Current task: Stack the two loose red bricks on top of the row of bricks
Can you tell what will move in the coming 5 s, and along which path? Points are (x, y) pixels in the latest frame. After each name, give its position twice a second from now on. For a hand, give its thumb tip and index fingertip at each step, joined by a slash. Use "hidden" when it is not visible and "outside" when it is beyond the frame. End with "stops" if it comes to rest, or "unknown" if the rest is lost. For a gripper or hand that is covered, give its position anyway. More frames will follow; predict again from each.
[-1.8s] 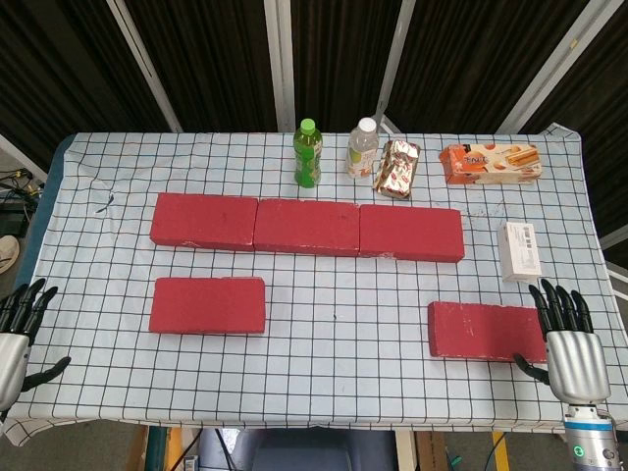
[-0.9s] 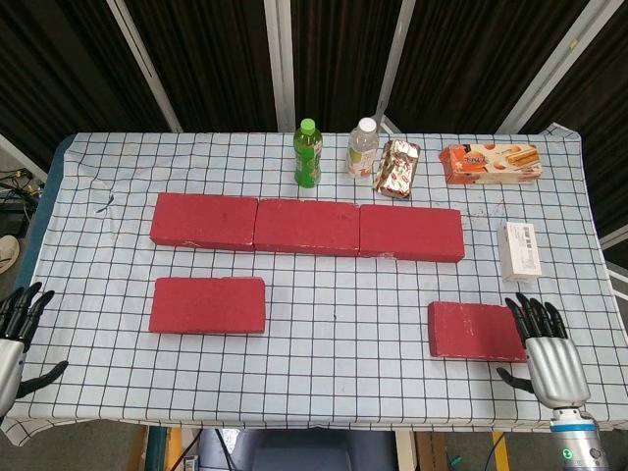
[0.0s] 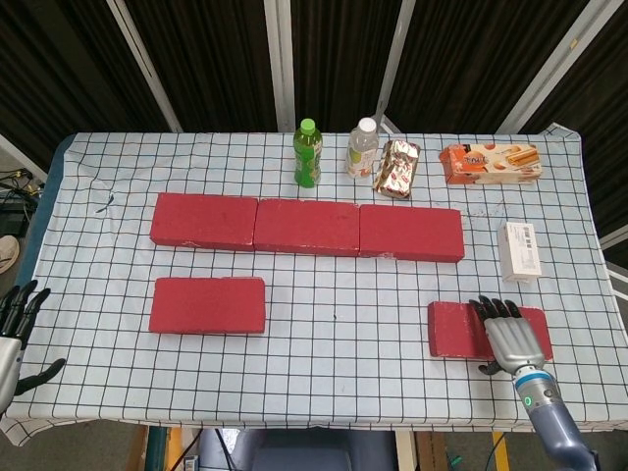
scuffed red brick: (489, 332) (489, 332) (489, 332) (489, 329) (491, 329) (490, 330) (488, 327) (457, 300) (411, 261) (366, 235) (343, 225)
left robot hand: (65, 361)/(49, 289) (66, 360)/(53, 290) (68, 361)/(56, 291) (70, 362)/(58, 291) (71, 363)/(61, 292) (72, 363)/(62, 292) (70, 362)/(59, 291) (68, 358)/(55, 287) (68, 351)/(54, 281) (72, 348)/(61, 279) (74, 348)/(64, 279)
right robot hand: (480, 368)/(470, 301) (481, 363)/(467, 297) (481, 362)/(468, 297) (479, 358)/(466, 294) (479, 357)/(466, 293) (480, 357)/(466, 297) (478, 355)/(462, 295) (447, 329)/(430, 268) (399, 287)/(385, 228) (351, 259)/(340, 201) (328, 249)/(317, 194)

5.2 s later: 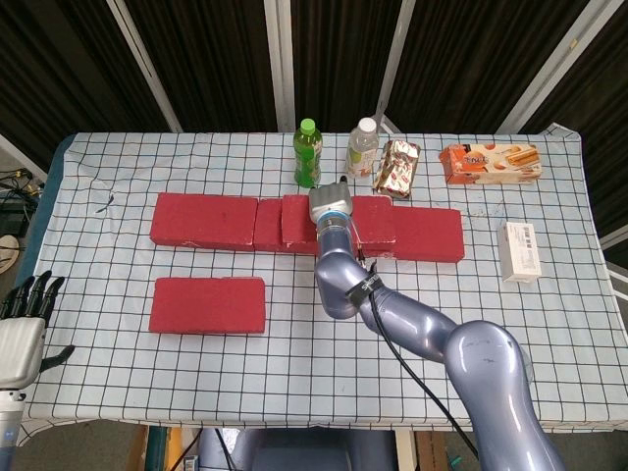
scuffed red brick: (339, 222) (345, 215) (350, 214) (354, 216) stops
right robot hand: (323, 246)/(311, 192) (328, 239)/(318, 184) (333, 238)/(323, 182) (336, 241)/(326, 184) stops

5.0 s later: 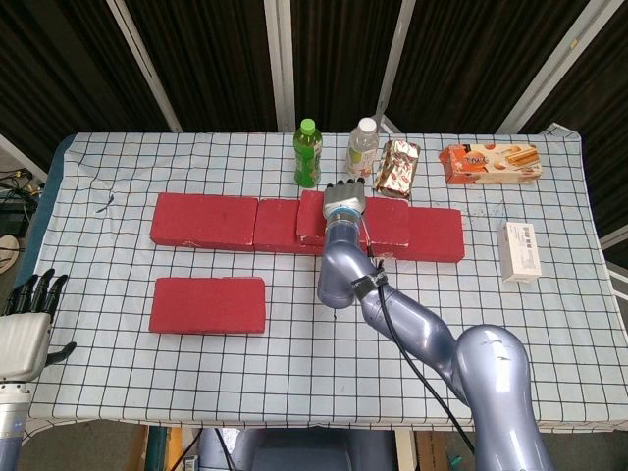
left robot hand: (75, 344)/(66, 277) (74, 343)/(65, 276) (83, 344)/(77, 277) (96, 348)/(92, 280) (101, 352)/(93, 283) (104, 357)/(103, 286) (118, 352)/(131, 282) (140, 341)/(159, 274) (167, 333)/(186, 268) (186, 333)/(206, 271) (196, 334)/(216, 272)
right robot hand: (335, 245)/(329, 184) (328, 238)/(319, 179) (386, 231)/(378, 159) (474, 306)/(484, 230) (500, 355)/(515, 283) (510, 362)/(525, 292) (510, 365)/(523, 294) (508, 367)/(521, 295) (510, 366)/(524, 295) (513, 365)/(530, 294) (516, 365)/(533, 294)

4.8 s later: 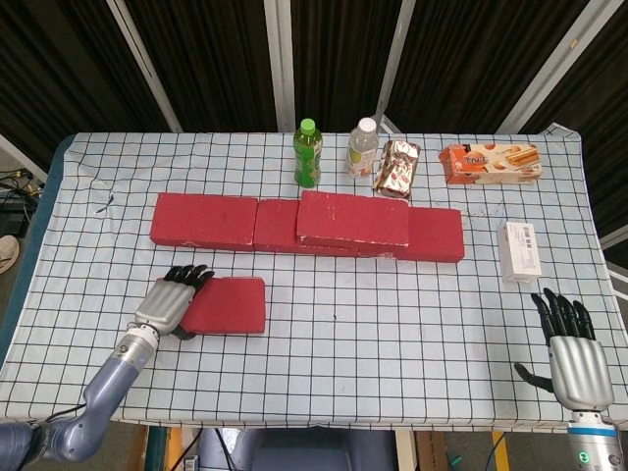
red brick: (208, 305) (209, 304) (210, 302) (208, 301) (205, 295) (214, 266) (216, 228) (222, 216) (228, 211) (233, 210) (237, 211)
left robot hand: (194, 335)/(214, 273) (199, 332)/(218, 272) (203, 330)/(222, 271) (203, 330)/(221, 271) (201, 324)/(218, 266) (203, 294)/(228, 235) (207, 255)/(235, 197) (213, 241)/(239, 187) (219, 236)/(244, 183) (225, 234)/(248, 181) (229, 234)/(252, 182)
right robot hand: (515, 365)/(532, 294) (517, 365)/(536, 294) (520, 365)/(539, 294) (521, 364)/(542, 293) (523, 363)/(545, 292) (526, 362)/(550, 292) (529, 357)/(554, 288) (533, 356)/(558, 287) (536, 355)/(562, 287) (538, 354)/(566, 287) (540, 354)/(569, 287)

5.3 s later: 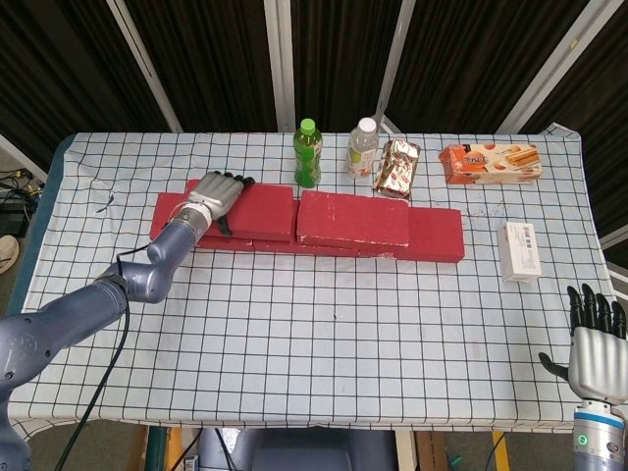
left robot hand: (231, 234)/(254, 182) (233, 235)/(255, 182) (234, 235)/(257, 182) (236, 235)/(259, 183) (236, 237)/(260, 185) (235, 237)/(259, 184) (234, 237)/(257, 183) (232, 233)/(255, 177) (202, 221)/(220, 164) (156, 230)/(166, 183) (168, 239)/(180, 191)

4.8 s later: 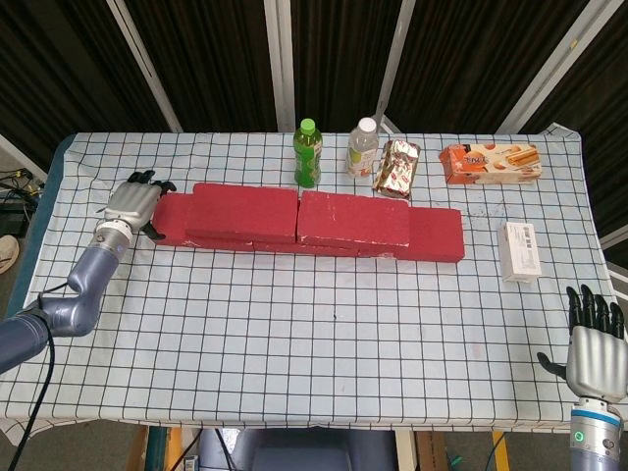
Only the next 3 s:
left robot hand: (164, 236)/(176, 189) (175, 242)/(187, 194) (181, 242)/(193, 195) (180, 241)/(192, 194) (146, 277)/(152, 223) (113, 314)/(112, 252) (86, 342)/(80, 276)
right robot hand: (539, 354)/(568, 287) (540, 353)/(571, 287) (541, 353)/(571, 287) (541, 353)/(571, 287) (526, 356)/(547, 290) (511, 360)/(523, 292) (498, 362)/(503, 293)

